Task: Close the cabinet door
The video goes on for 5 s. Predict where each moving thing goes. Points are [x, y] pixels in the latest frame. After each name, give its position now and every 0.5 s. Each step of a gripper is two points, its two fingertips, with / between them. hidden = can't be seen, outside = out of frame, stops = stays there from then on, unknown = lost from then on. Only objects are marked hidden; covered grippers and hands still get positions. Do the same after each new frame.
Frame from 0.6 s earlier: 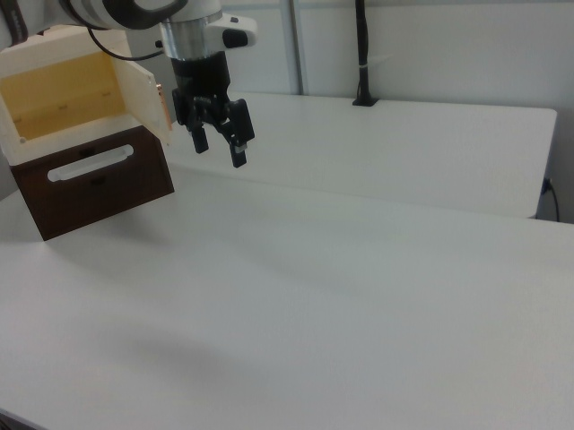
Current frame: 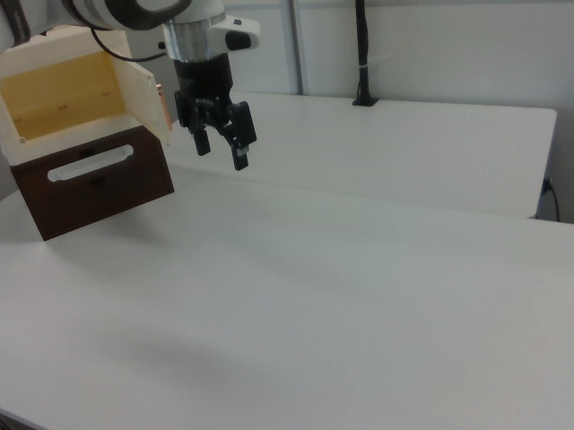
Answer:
cream cabinet door with copper handle: [142, 95] [142, 95] [142, 95] [142, 95] [142, 95] [142, 95] [142, 95] [133, 95] [106, 96] [79, 96] [65, 97]
gripper: [242, 168]/[207, 155] [241, 168]/[206, 155] [241, 168]/[206, 155] [231, 171]/[206, 160] [227, 159]/[222, 156] [222, 120]/[219, 118] [191, 80]/[189, 78] [165, 79]/[164, 76] [139, 88]/[138, 86] [73, 107]/[72, 106] [75, 109]/[74, 107]

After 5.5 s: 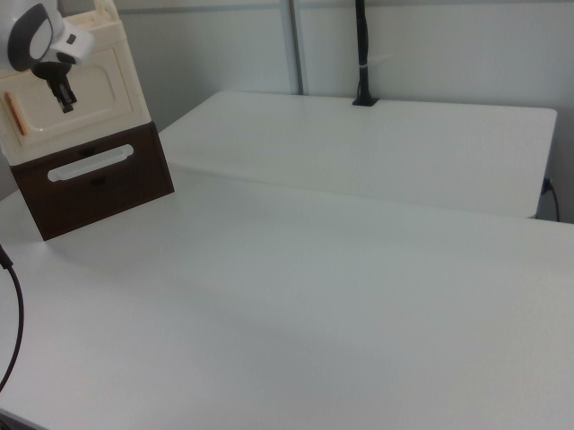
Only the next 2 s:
gripper: [68, 110]/[66, 108] [79, 130]/[75, 127] [141, 161]/[112, 154] [197, 167]/[162, 164] [221, 160]/[186, 154]

